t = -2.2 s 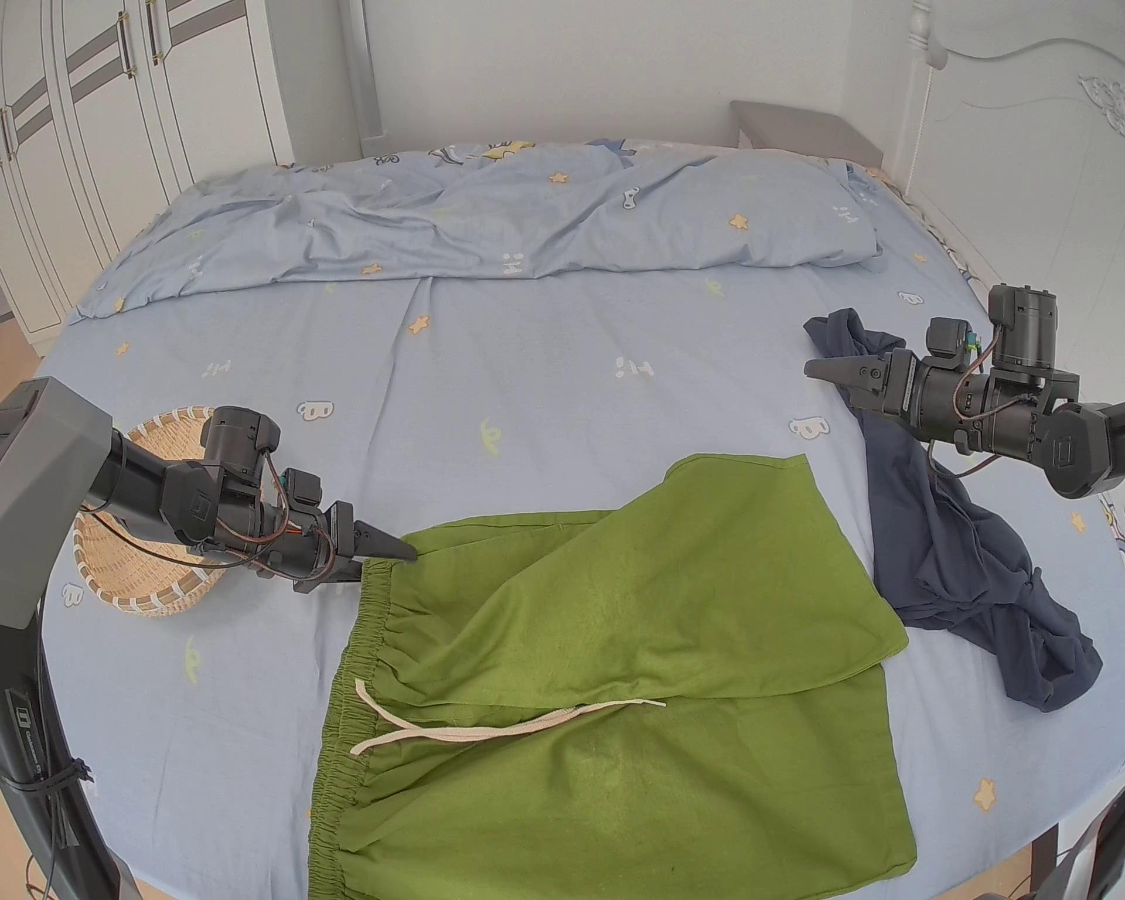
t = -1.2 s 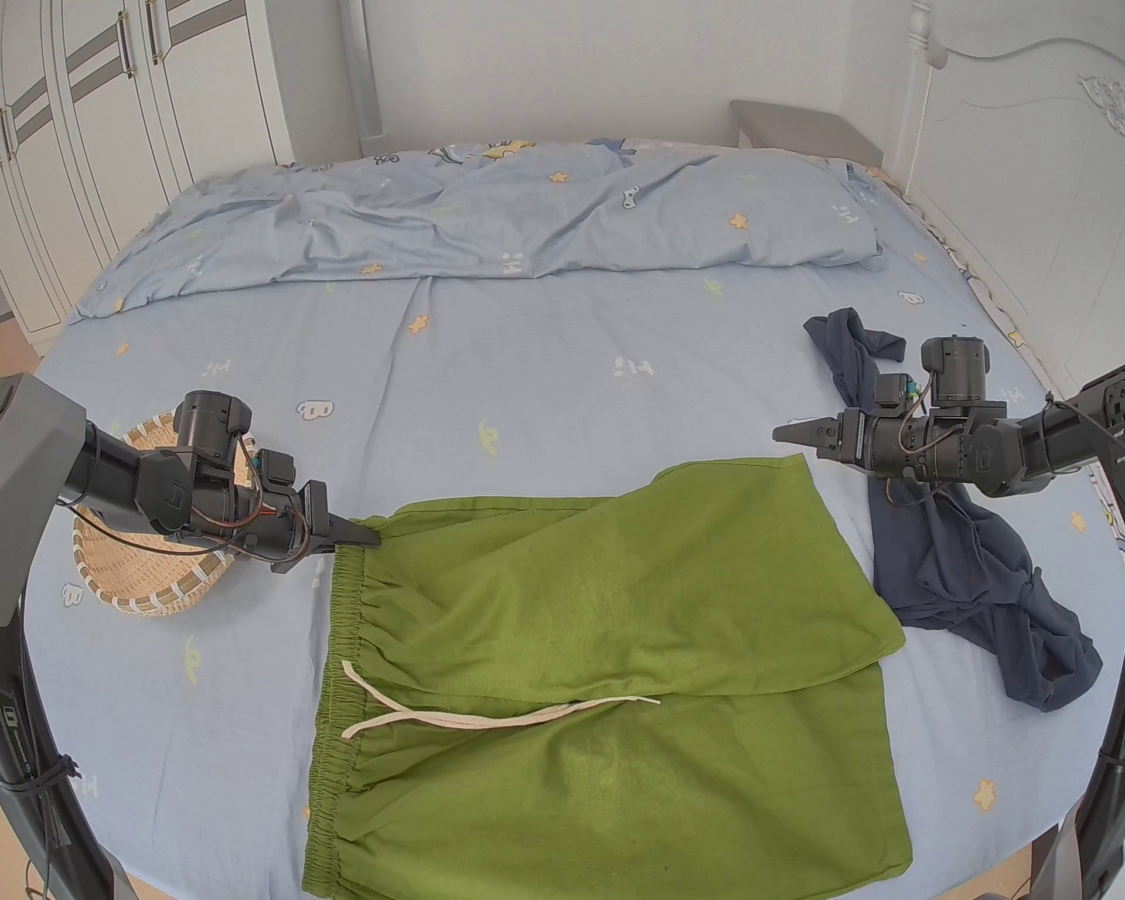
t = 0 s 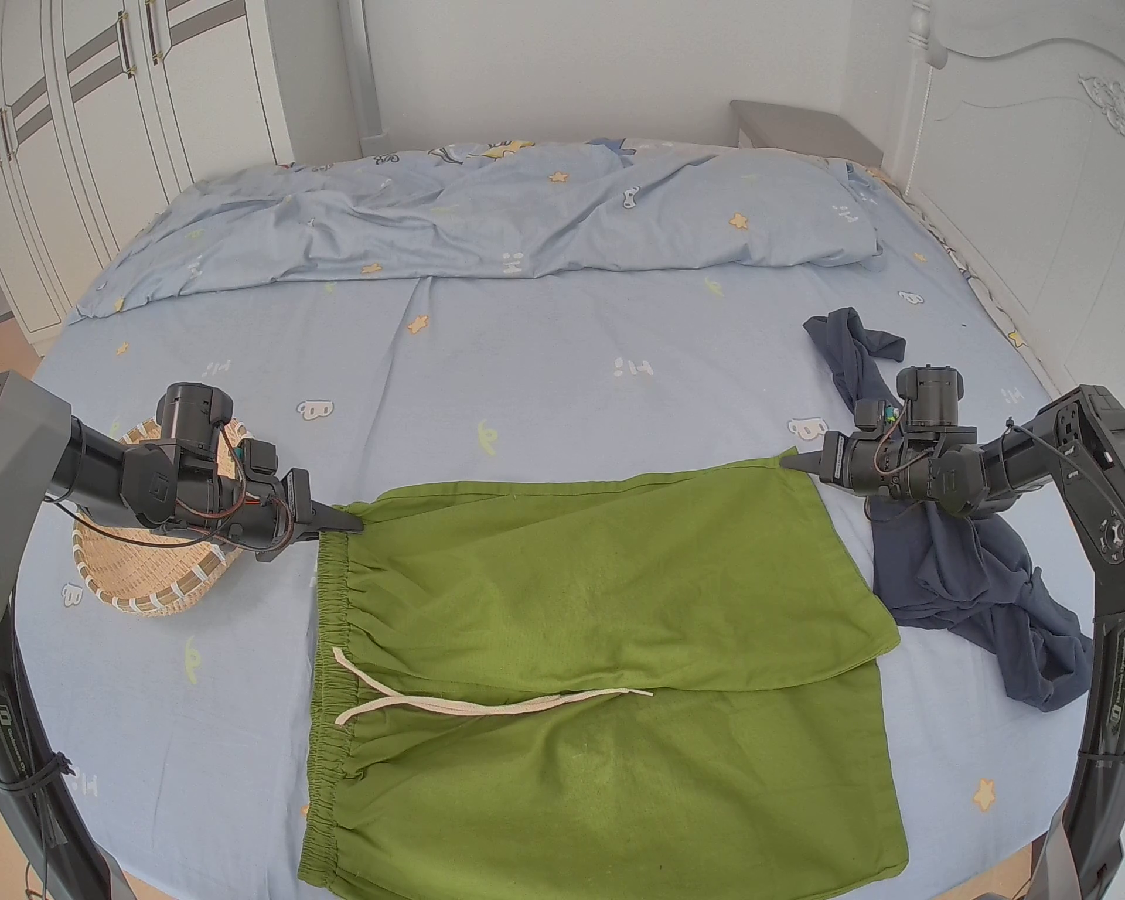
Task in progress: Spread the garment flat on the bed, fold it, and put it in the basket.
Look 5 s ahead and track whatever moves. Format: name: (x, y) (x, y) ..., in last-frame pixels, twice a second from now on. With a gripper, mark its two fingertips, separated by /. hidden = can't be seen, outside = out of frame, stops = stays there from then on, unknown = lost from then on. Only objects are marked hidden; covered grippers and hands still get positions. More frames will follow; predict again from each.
robot's left gripper: (349, 523)/(354, 519) (343, 522)/(348, 518) (335, 513)/(340, 509) (325, 523)/(361, 495) (313, 506)/(356, 471) (267, 660)/(310, 627) (265, 841)/(303, 833) (287, 878)/(337, 882) (296, 859)/(348, 857) (311, 855)/(357, 849) (326, 855)/(331, 854)
robot's right gripper: (777, 464)/(780, 465) (789, 422)/(792, 424) (804, 416)/(807, 418) (782, 414)/(815, 434) (803, 402)/(843, 430) (872, 518)/(912, 548) (882, 692)/(920, 696) (877, 771)/(915, 765) (879, 788)/(916, 778) (881, 789)/(918, 779) (870, 848)/(912, 835)

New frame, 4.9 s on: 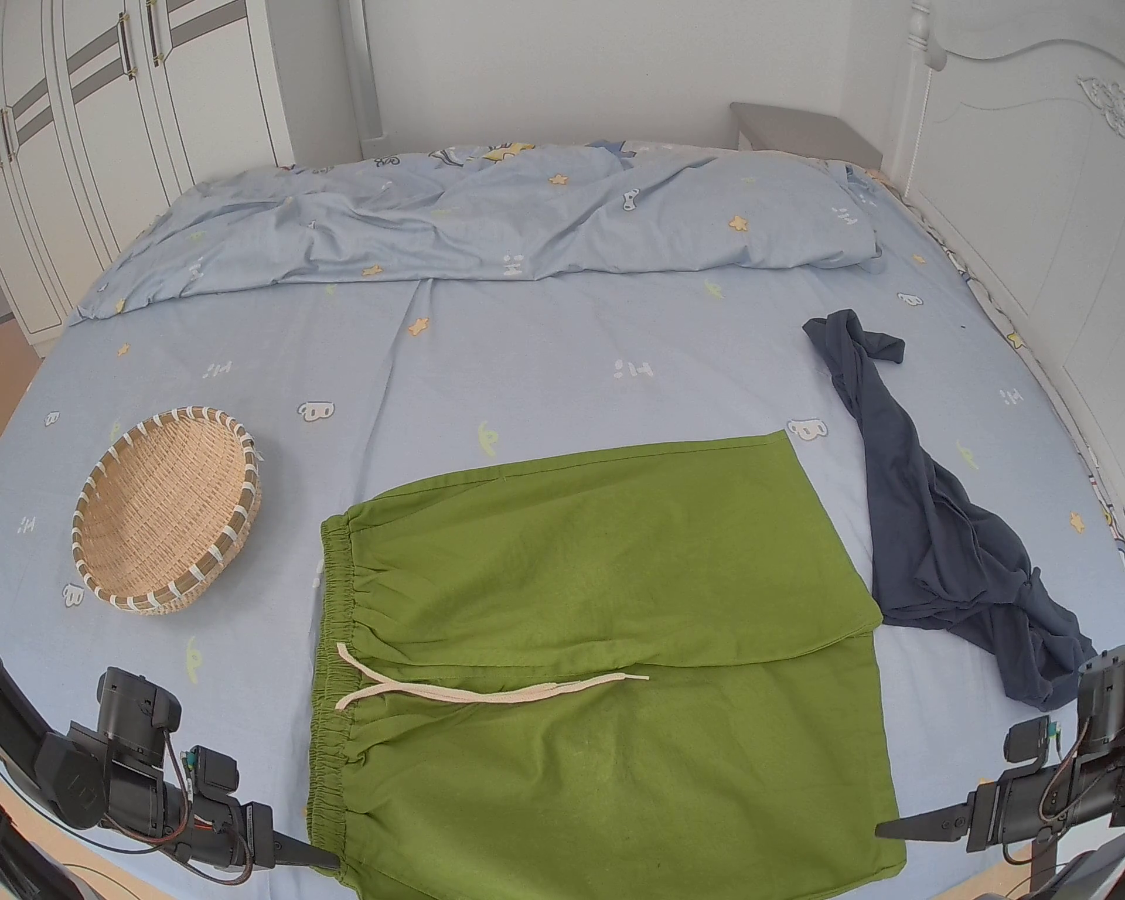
green drawstring shorts: (599, 679) (599, 679) (599, 679) (599, 678) (598, 677) (598, 675) (599, 650) (601, 609) (607, 572) (625, 554) (628, 549)
robot's left gripper: (327, 855)/(332, 854) (317, 854)/(322, 853) (315, 852)/(320, 851) (315, 852)/(320, 851) (315, 852)/(320, 851) (314, 855)/(319, 854) (298, 815)/(303, 810) (263, 694)/(267, 686) (270, 586)/(274, 577) (305, 543)/(310, 534) (312, 541)/(316, 533)
robot's right gripper: (873, 829)/(912, 819) (864, 876)/(909, 859) (850, 888)/(899, 865) (834, 894)/(884, 870) (846, 880)/(874, 870) (867, 871)/(872, 869) (897, 748)/(901, 748) (907, 594)/(910, 596) (873, 474)/(877, 477) (846, 416)/(850, 419) (827, 400)/(831, 403)

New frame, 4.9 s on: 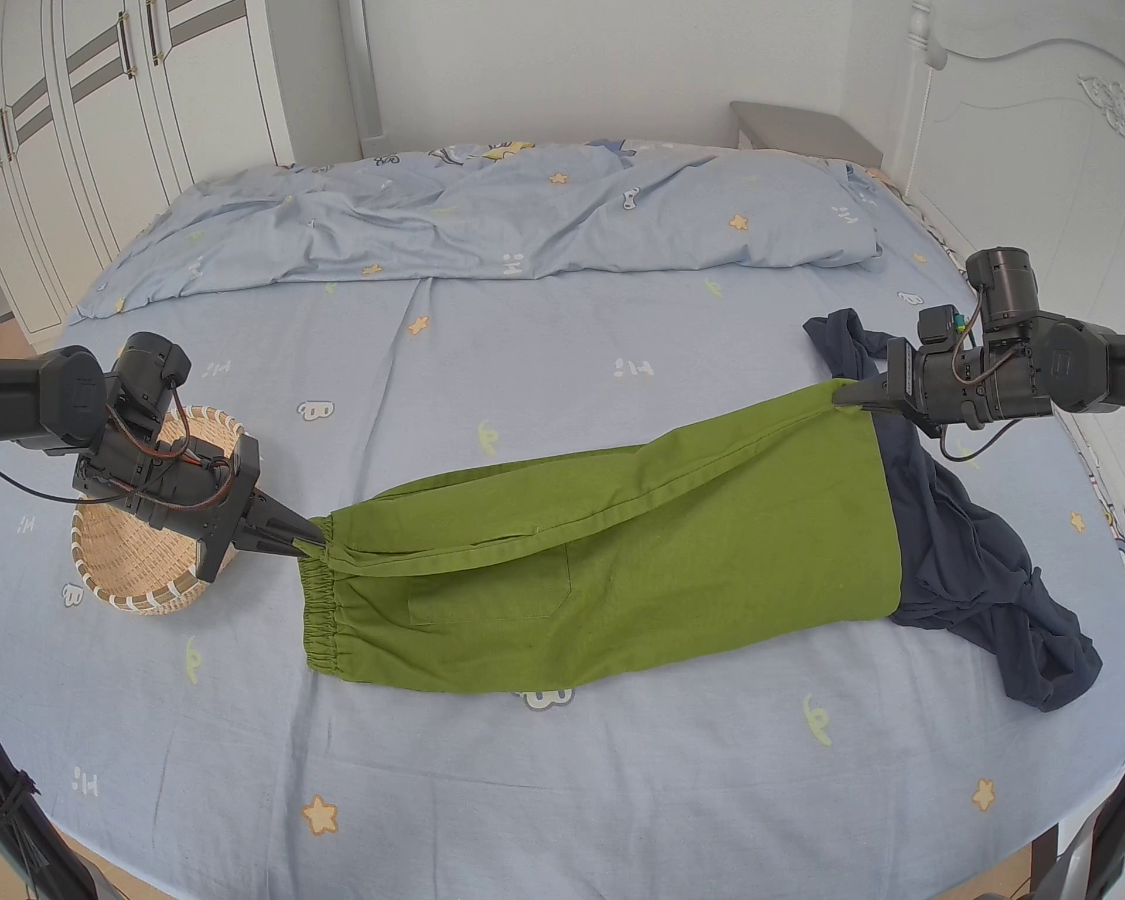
green drawstring shorts: (629, 550) (628, 545) (628, 542) (629, 539) (631, 535) (635, 529) (640, 522) (633, 527) (641, 527) (630, 542) (621, 552)
robot's left gripper: (312, 541)/(317, 532) (314, 540)/(318, 532) (315, 533)/(319, 524) (303, 526)/(307, 517) (304, 527)/(308, 519) (301, 525)/(305, 517) (298, 524)/(303, 516) (296, 523)/(301, 515) (297, 525)/(301, 517) (301, 530)/(305, 522) (309, 534)/(313, 526)
robot's right gripper: (832, 401)/(836, 404) (815, 404)/(819, 406) (816, 397)/(820, 400) (825, 379)/(829, 382) (813, 378)/(818, 381) (820, 363)/(824, 366) (824, 350)/(829, 353) (812, 365)/(816, 368) (824, 350)/(828, 353) (827, 380)/(832, 383) (811, 402)/(816, 405)

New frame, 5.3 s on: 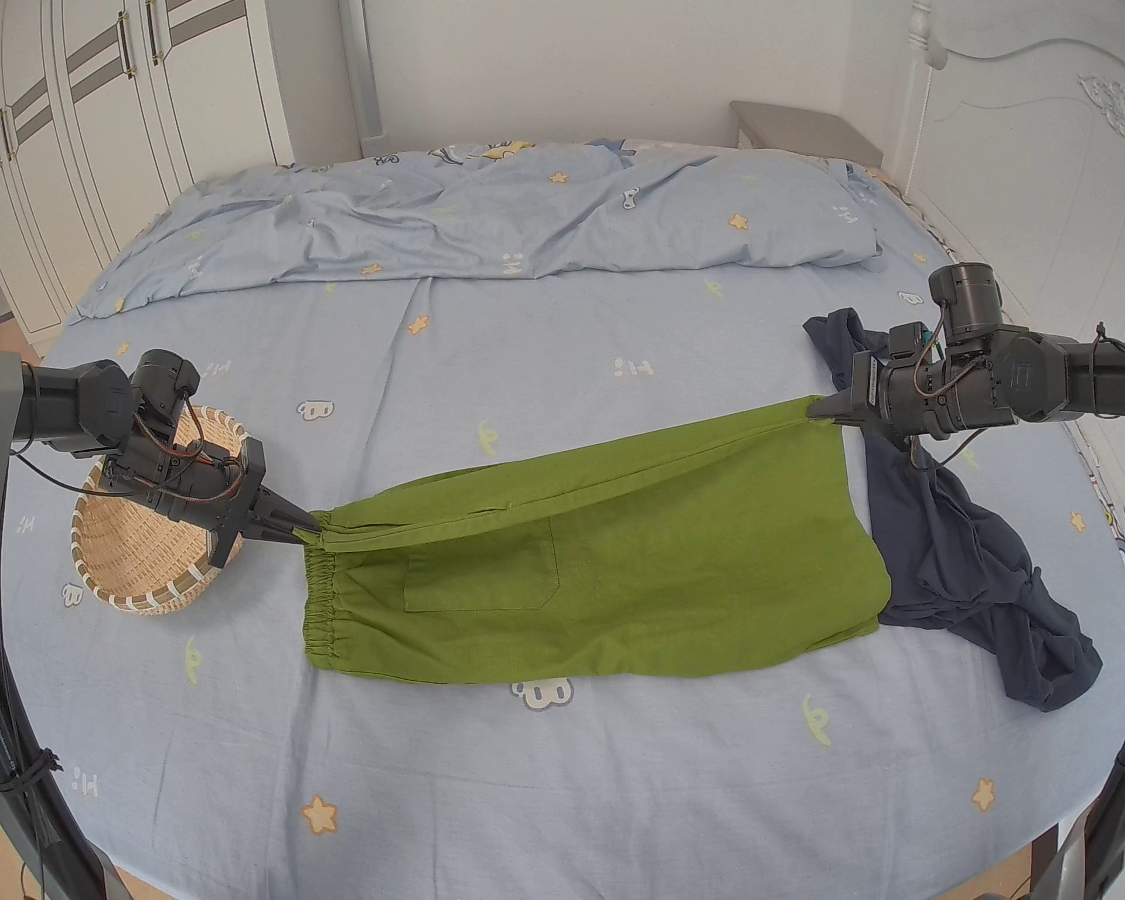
robot's left gripper: (307, 531)/(311, 523) (315, 510)/(319, 503) (320, 514)/(324, 507) (302, 546)/(342, 472) (310, 532)/(355, 449) (387, 561)/(435, 486) (397, 489)/(424, 411) (376, 476)/(396, 397) (351, 537)/(373, 454) (353, 579)/(377, 514) (342, 620)/(373, 557)
robot's right gripper: (810, 414)/(815, 417) (811, 429)/(815, 432) (811, 440)/(816, 443) (787, 439)/(826, 464) (774, 430)/(822, 459) (785, 405)/(832, 438) (793, 391)/(839, 425) stops

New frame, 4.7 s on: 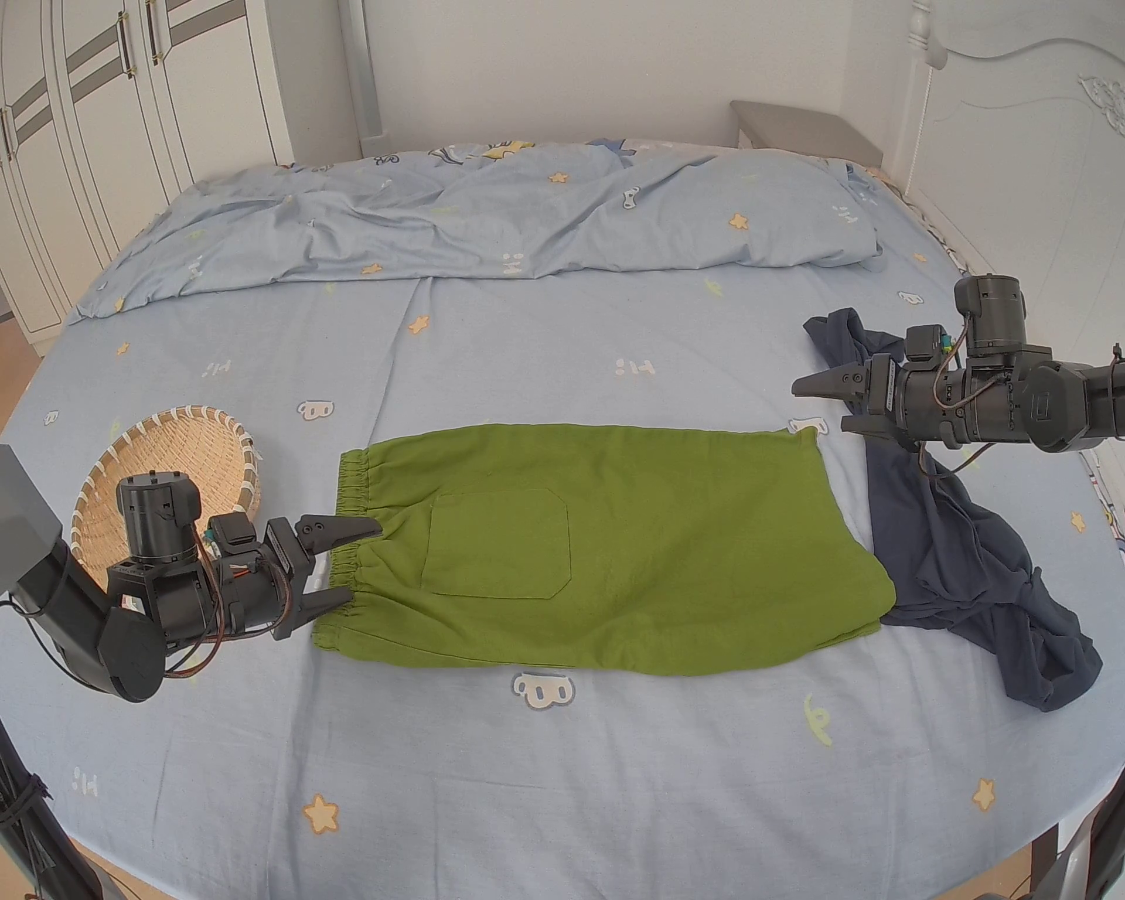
green drawstring shorts: (599, 548) (601, 555) (601, 555) (601, 555) (601, 555) (601, 555) (603, 555) (585, 558) (562, 561) (539, 564) (534, 565)
robot's left gripper: (344, 585)/(371, 522) (344, 636)/(376, 573) (299, 608)/(325, 542) (307, 581)/(336, 520) (321, 587)/(351, 529) (330, 602)/(367, 554) (359, 613)/(396, 571) (349, 593)/(355, 585) (300, 589)/(306, 579) (289, 569)/(295, 560) (292, 569)/(297, 560)
robot's right gripper: (790, 393)/(837, 425) (790, 392)/(837, 425) (789, 392)/(836, 425) (784, 396)/(831, 428) (782, 398)/(830, 430) (780, 400)/(828, 431) (779, 400)/(828, 431) (780, 400)/(828, 431) (784, 461)/(834, 489) (758, 535)/(807, 548) (723, 546)/(767, 560)

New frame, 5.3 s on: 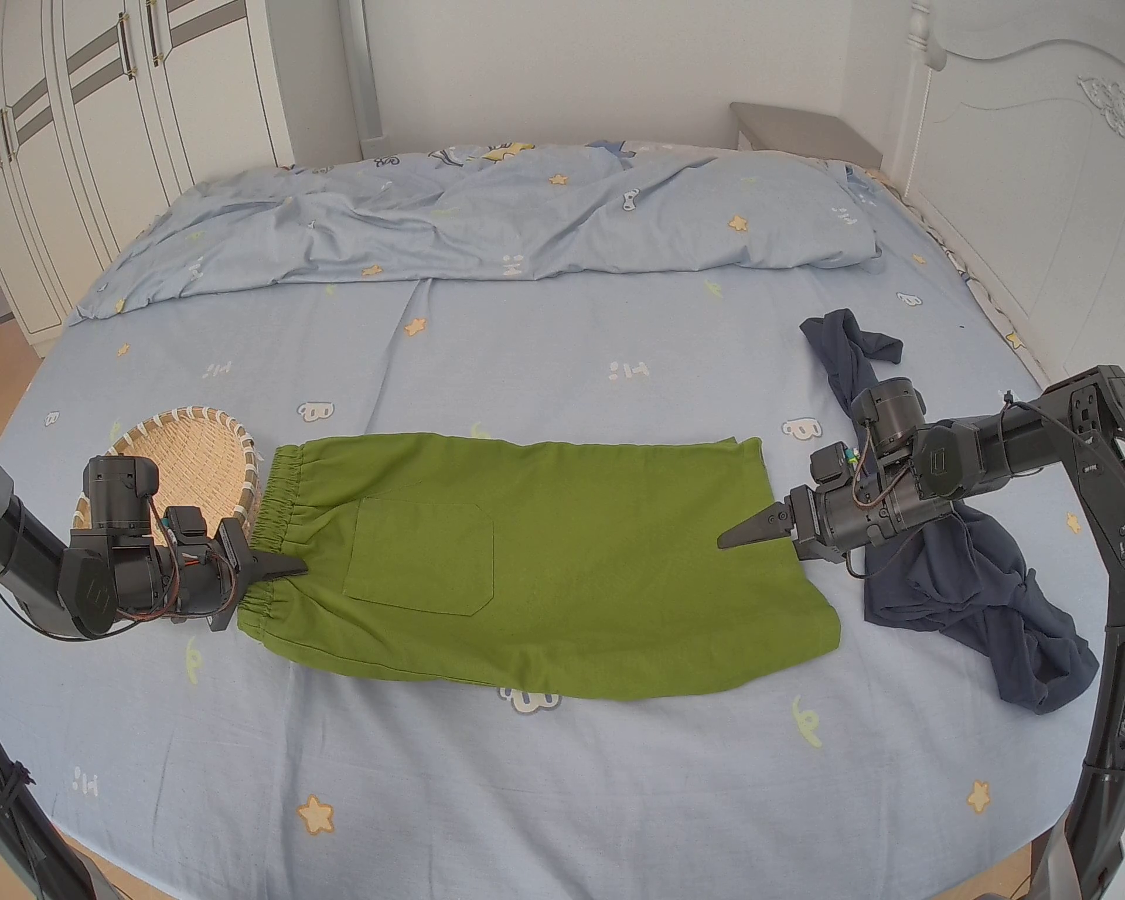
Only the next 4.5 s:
green drawstring shorts: (534, 566) (548, 581) (561, 595) (568, 664) (569, 751) (557, 768) (540, 776) (514, 769) (488, 762) (521, 753)
robot's left gripper: (292, 569)/(297, 560) (293, 570)/(298, 561) (296, 589)/(302, 580) (280, 658)/(288, 649) (277, 775)/(286, 770) (280, 799)/(288, 795) (243, 769)/(253, 767) (177, 720)/(187, 718) (207, 708)/(220, 711) (343, 740)/(361, 749)
robot's right gripper: (715, 554)/(757, 569) (754, 557)/(758, 559) (777, 557)/(780, 559) (833, 614)/(836, 617) (839, 745)/(842, 745) (833, 776)/(848, 774) (843, 732)/(874, 724) (877, 640)/(910, 629) (886, 627)/(921, 615) (892, 625)/(929, 611)

